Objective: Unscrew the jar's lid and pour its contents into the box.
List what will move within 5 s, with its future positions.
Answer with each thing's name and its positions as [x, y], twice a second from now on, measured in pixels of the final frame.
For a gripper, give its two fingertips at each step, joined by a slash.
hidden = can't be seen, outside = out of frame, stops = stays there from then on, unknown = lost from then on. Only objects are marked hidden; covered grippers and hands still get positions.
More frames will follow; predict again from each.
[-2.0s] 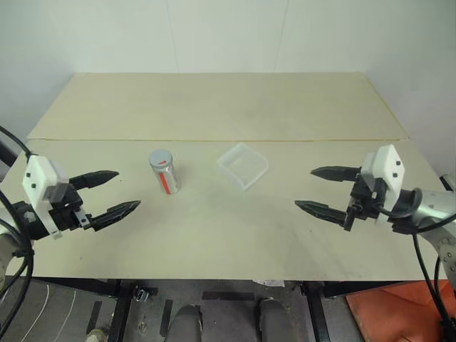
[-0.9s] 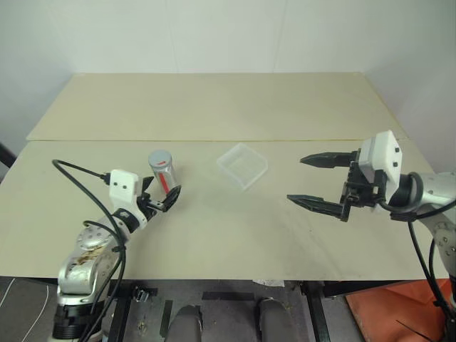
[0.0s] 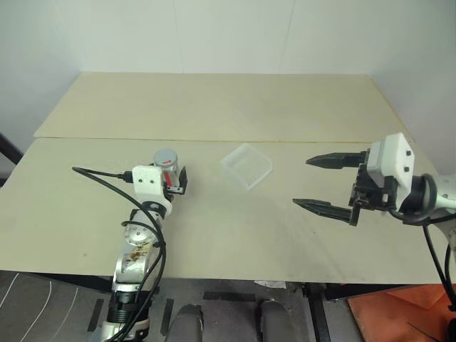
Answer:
silver jar with red stripe: [170, 173] [171, 173] [179, 172] [194, 170] [213, 170] [221, 170] [229, 170] [227, 175] [224, 181] [223, 177] [226, 172]
gray lid with red mark: [165, 157] [167, 157] [176, 155] [192, 151] [211, 150] [219, 150] [228, 150] [226, 155] [223, 161] [221, 157] [226, 151]
left gripper: [153, 164]/[185, 166] [158, 162]/[186, 163] [172, 159]/[190, 162] [196, 154]/[207, 167] [221, 153]/[226, 171] [227, 153]/[232, 173] [234, 153]/[238, 175] [234, 159]/[237, 181] [235, 166]/[238, 187] [232, 161]/[236, 182] [233, 155]/[238, 177]
right gripper: [306, 162]/[292, 199] [308, 163]/[294, 201] [301, 159]/[287, 197] [284, 145]/[267, 182] [258, 136]/[242, 170] [244, 137]/[230, 166] [229, 137]/[218, 162] [225, 141]/[218, 170] [225, 142]/[225, 178] [233, 134]/[224, 169] [223, 132]/[205, 161]

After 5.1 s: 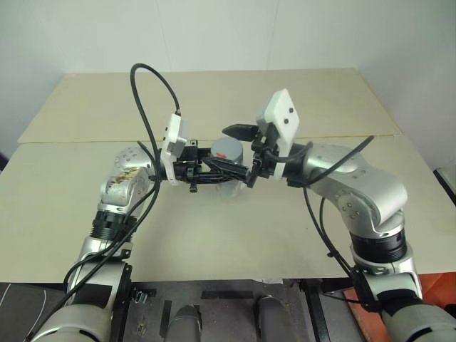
silver jar with red stripe: [227, 171] [223, 170] [221, 170] [225, 170] [219, 169] [216, 168] [222, 169] stops
gray lid with red mark: [227, 150] [221, 150] [220, 150] [224, 149] [218, 149] [214, 147] [220, 148] stops
left gripper: [234, 154]/[238, 176] [230, 154]/[235, 174] [230, 154]/[235, 173] [233, 154]/[238, 175] [228, 152]/[233, 173] [226, 151]/[230, 170] [230, 153]/[235, 173] stops
right gripper: [222, 131]/[202, 160] [237, 127]/[218, 157] [244, 123]/[224, 153] [219, 124]/[198, 153] [232, 129]/[214, 158] [265, 124]/[245, 149] [232, 122]/[213, 154] [217, 124]/[199, 154] [236, 128]/[220, 158] [263, 129]/[245, 158] [239, 131]/[222, 162]

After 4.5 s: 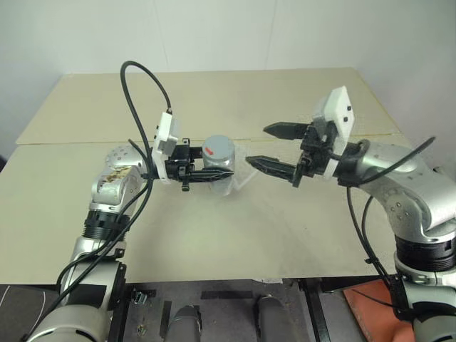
silver jar with red stripe: [219, 169] [222, 170] [224, 171] [222, 171] [212, 168] [201, 149] [201, 127] [224, 108] [240, 115] [217, 122] [194, 128]
gray lid with red mark: [218, 148] [221, 149] [223, 150] [230, 142] [265, 126] [285, 174] [294, 201] [299, 202] stops
left gripper: [229, 152]/[234, 172] [230, 154]/[235, 174] [232, 154]/[236, 176] [230, 155]/[234, 175] [221, 154]/[226, 172] [206, 134]/[215, 151] [204, 111]/[217, 127] [233, 102]/[242, 109] [249, 115]/[256, 120] [219, 115]/[232, 124] [190, 115]/[207, 128]
right gripper: [263, 129]/[245, 158] [239, 131]/[222, 162] [220, 134]/[203, 163] [225, 129]/[212, 151] [260, 114]/[246, 130] [284, 163]/[267, 176] [306, 179]/[282, 192] [301, 165]/[280, 181] [298, 155]/[277, 175] [301, 151]/[279, 173] [303, 148]/[281, 170]

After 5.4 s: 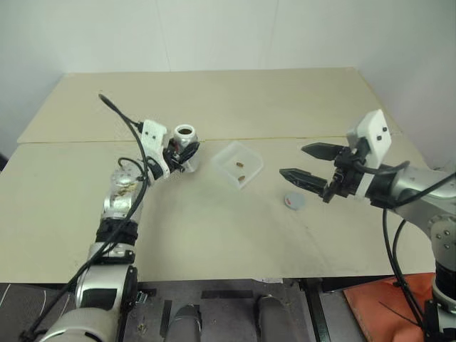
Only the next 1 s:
silver jar with red stripe: [187, 148] [185, 162] [185, 165]
left gripper: [182, 135]/[199, 143] [178, 148]/[197, 155] [170, 162]/[192, 179]
right gripper: [301, 148]/[279, 170] [301, 152]/[279, 175] [299, 157]/[277, 180]

